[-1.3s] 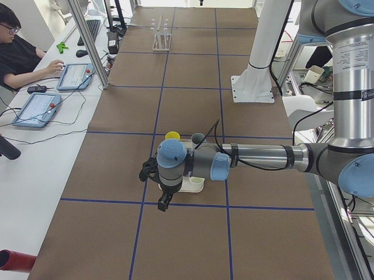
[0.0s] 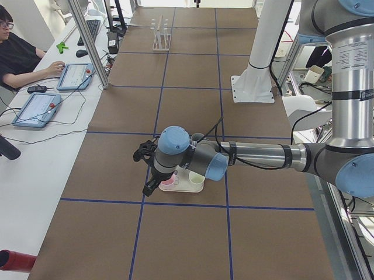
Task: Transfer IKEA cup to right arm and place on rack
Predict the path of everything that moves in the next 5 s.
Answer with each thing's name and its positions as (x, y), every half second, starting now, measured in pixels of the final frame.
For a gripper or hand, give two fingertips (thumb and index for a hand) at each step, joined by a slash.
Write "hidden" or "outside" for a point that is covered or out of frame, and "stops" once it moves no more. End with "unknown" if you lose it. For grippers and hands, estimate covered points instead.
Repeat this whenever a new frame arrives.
pink cup: (168, 180) (168, 180) (168, 180) (168, 180) hidden hidden hidden (168, 180) (168, 180) (166, 178) (157, 165)
robot's left gripper: (149, 192)/(163, 176) (136, 180)/(152, 166) (125, 174)/(142, 162) (136, 184)/(150, 169) (147, 191)/(157, 174) (154, 191)/(163, 175) (156, 191)/(164, 176) (160, 186)/(163, 181) (164, 186)/(165, 183) (166, 183)/(166, 183) (159, 186)/(159, 186)
robot's right gripper: (195, 12)/(192, 8) (185, 9)/(182, 5) (179, 13)/(174, 9) (182, 32)/(176, 30) (184, 44)/(177, 42) (185, 51)/(176, 50) (187, 54)/(178, 52) stops

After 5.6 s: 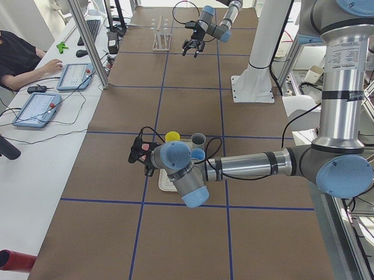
pink cup: (146, 150) (157, 98) (168, 59) (179, 54) (186, 50) (187, 52) (188, 54) (188, 54) (188, 53) (177, 48) (166, 42)
hand on the left: (58, 63)/(63, 63) (58, 63)/(63, 64) (58, 64)/(63, 64) (58, 64)/(63, 64) (57, 63)/(62, 63) (53, 59)/(58, 61) (49, 55)/(54, 58) stops
robot's left gripper: (147, 153)/(147, 152) (161, 100)/(161, 100) (171, 66)/(171, 65) (184, 56)/(184, 56) (189, 59)/(189, 59) (190, 62)/(190, 62) (190, 63)/(190, 62) (190, 63)/(190, 62) (189, 66)/(189, 56) (181, 74)/(181, 57) (169, 78)/(172, 62)
robot's right gripper: (194, 60)/(183, 59) (198, 62)/(186, 59) (197, 63)/(185, 60) (196, 64)/(183, 60) (197, 63)/(183, 59) (197, 63)/(184, 59) (197, 63)/(185, 60) (196, 63)/(186, 60) (196, 62)/(186, 59) (189, 59)/(180, 55) (176, 52)/(167, 46)

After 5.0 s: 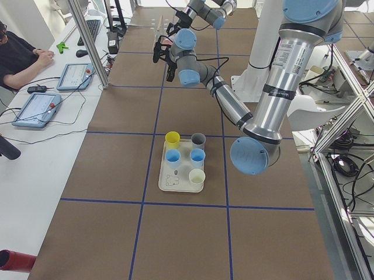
pink cup: (167, 43) (161, 28) (155, 13) (152, 6) (151, 10) (151, 13) (151, 17) (152, 20) (153, 23) stops
robot's left gripper: (170, 78)/(172, 62) (155, 91)/(162, 77) (154, 96)/(162, 82) (156, 97)/(163, 84) stops
robot's right gripper: (176, 52)/(168, 46) (160, 37)/(153, 30) (154, 14)/(146, 10) (154, 6)/(146, 3) (153, 11)/(146, 9) (153, 17)/(146, 15) (154, 20)/(147, 18) (155, 21)/(148, 20) (155, 24)/(148, 23) (156, 25)/(148, 24) (153, 20)/(144, 19)

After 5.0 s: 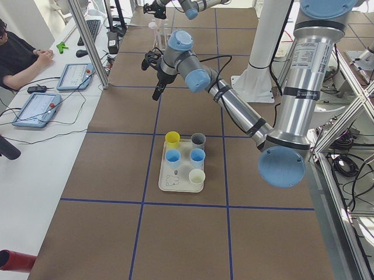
light blue cup: (173, 158) (173, 158) (173, 158) (173, 158) (173, 158) (173, 158) (173, 158) (172, 158) (173, 156) (167, 132) (162, 108)
robot's left gripper: (155, 99)/(163, 86) (154, 102)/(162, 88) (148, 119)/(159, 107) (145, 144)/(156, 131) (151, 158)/(159, 144) (164, 163)/(171, 148) (169, 166)/(173, 153) (170, 168)/(173, 159) (172, 164)/(172, 164) (168, 164)/(168, 163) (154, 152)/(154, 151)
robot's right gripper: (153, 21)/(144, 19) (153, 16)/(142, 9) (163, 30)/(153, 22) (178, 47)/(169, 41) (182, 52)/(173, 45) stops

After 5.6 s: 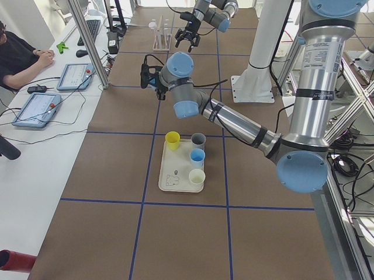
light blue cup: (155, 81) (166, 59) (174, 43) (178, 43) (181, 42) (182, 42) (182, 43) hidden hidden hidden hidden
hand on the left: (50, 54)/(54, 55) (50, 54)/(54, 55) (50, 54)/(54, 55) (50, 54)/(54, 55) (50, 54)/(54, 55) (50, 54)/(54, 55) (50, 54)/(54, 55) (50, 54)/(55, 57) (50, 55)/(55, 58) (50, 56)/(55, 59) (53, 60)/(58, 63)
robot's left gripper: (156, 96)/(156, 95) (170, 63)/(170, 62) (180, 51)/(180, 50) (184, 50)/(184, 50) (185, 51)/(185, 51) (186, 53)/(185, 53) (186, 54)/(186, 53) (185, 55)/(185, 53) (183, 61)/(182, 46) (173, 68)/(173, 52) (162, 85)/(165, 67)
robot's right gripper: (188, 54)/(176, 50) (189, 55)/(177, 51) (191, 54)/(177, 50) (191, 54)/(178, 50) (192, 54)/(178, 50) (192, 53)/(179, 49) (191, 53)/(179, 49) (190, 54)/(180, 50) (189, 54)/(179, 50) (185, 52)/(175, 48) (173, 48)/(164, 42)

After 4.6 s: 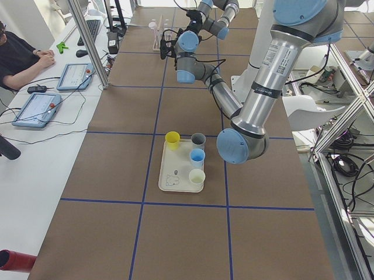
light blue cup: hidden hidden (152, 22) (150, 16) (149, 12) (150, 18) (151, 23) (151, 27) (152, 31) stops
hand on the left: (50, 56)/(56, 60) (54, 61)/(59, 63) (57, 65)/(62, 67) (58, 67)/(63, 69) (57, 68)/(62, 70) (53, 67)/(57, 70) (44, 61)/(49, 64) (33, 51)/(38, 55) (22, 42)/(28, 45) (21, 42)/(23, 45) (31, 54)/(28, 56)
hand on the right: (47, 55)/(54, 55) (46, 56)/(52, 56) (45, 56)/(51, 56) (45, 57)/(51, 57) (45, 57)/(51, 57) (45, 57)/(51, 57) (42, 60)/(47, 60) (37, 65)/(40, 67) (32, 70)/(34, 73) (29, 69)/(30, 72) (30, 62)/(28, 62)
robot's left gripper: (172, 70)/(173, 53) (161, 88)/(165, 71) (147, 117)/(156, 101) (141, 132)/(152, 116) (143, 134)/(154, 118) stops
robot's right gripper: (184, 51)/(174, 47) (171, 47)/(163, 41) (159, 33)/(151, 27) (151, 15)/(143, 11) (151, 12)/(143, 10) (152, 18)/(145, 17) (152, 22)/(145, 21) (154, 24)/(147, 23) (155, 25)/(148, 25) (156, 26)/(148, 26) (152, 22)/(143, 21)

